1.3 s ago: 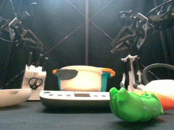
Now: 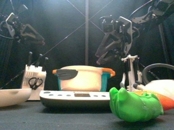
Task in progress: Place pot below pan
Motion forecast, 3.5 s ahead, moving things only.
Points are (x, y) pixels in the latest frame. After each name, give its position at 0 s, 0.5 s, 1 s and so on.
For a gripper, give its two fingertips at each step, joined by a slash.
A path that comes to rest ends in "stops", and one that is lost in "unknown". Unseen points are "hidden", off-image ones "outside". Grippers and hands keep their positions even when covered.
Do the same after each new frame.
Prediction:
cream pot with gray handles: (80, 78) (80, 78) (80, 78) (80, 78) (77, 75) (70, 67) (41, 37) (9, 54)
right gripper: (96, 55)/(97, 63) (85, 62)/(88, 68) (80, 68)/(83, 73) (78, 73)/(83, 77) (77, 74)/(81, 77) (74, 68)/(77, 71) (55, 42)/(59, 45) (25, 57)/(29, 61)

